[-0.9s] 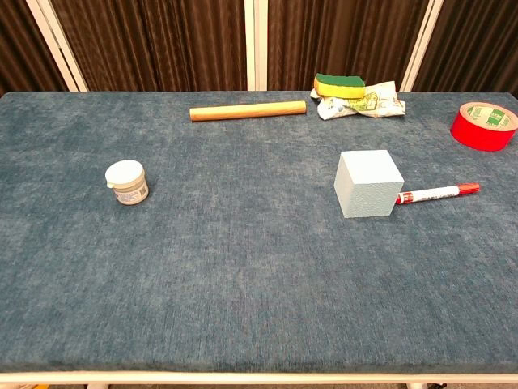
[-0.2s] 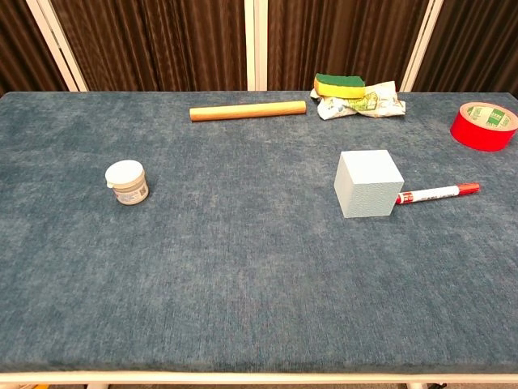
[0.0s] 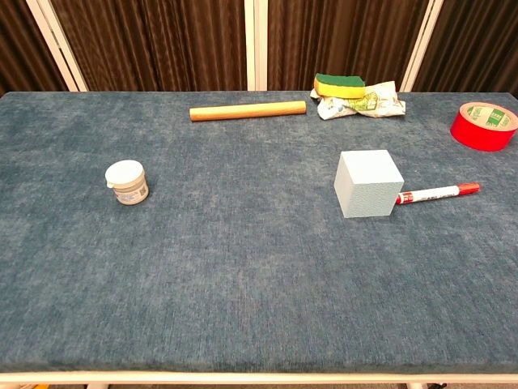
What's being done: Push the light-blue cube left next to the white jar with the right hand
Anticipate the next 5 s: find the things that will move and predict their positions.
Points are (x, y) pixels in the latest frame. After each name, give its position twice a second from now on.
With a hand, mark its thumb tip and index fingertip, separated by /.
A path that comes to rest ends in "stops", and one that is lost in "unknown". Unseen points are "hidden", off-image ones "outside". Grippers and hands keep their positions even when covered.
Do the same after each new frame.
light-blue cube: (368, 183) (368, 183) (368, 183) (368, 183) (361, 183) (337, 182) (287, 182) (279, 182) (239, 177) (199, 182) (181, 184)
red and white marker: (437, 194) (437, 194) (437, 194) (438, 192) (432, 187) (405, 181) (353, 181) (346, 179) (310, 171) (272, 174) (262, 171)
five-fingered robot hand: outside outside (450, 205)/(431, 181) (447, 202)/(435, 185) (439, 193)/(429, 181) (411, 187)/(402, 176) (365, 188)/(356, 177) (359, 186)/(350, 175) (318, 176)/(310, 166) (279, 179)/(272, 169) (269, 177)/(262, 166)

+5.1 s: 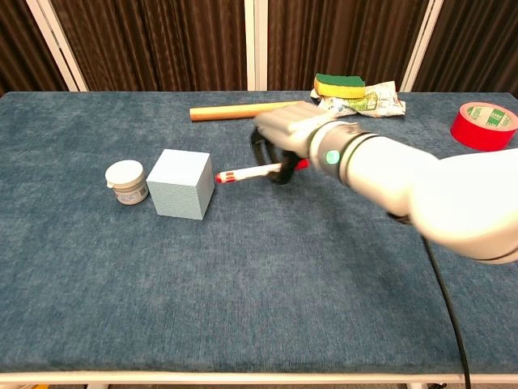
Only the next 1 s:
red and white marker: (262, 170) (376, 177) (385, 182)
five-fingered robot hand: (270, 176)/(262, 165) (388, 181)/(379, 171) (414, 187)/(397, 155)

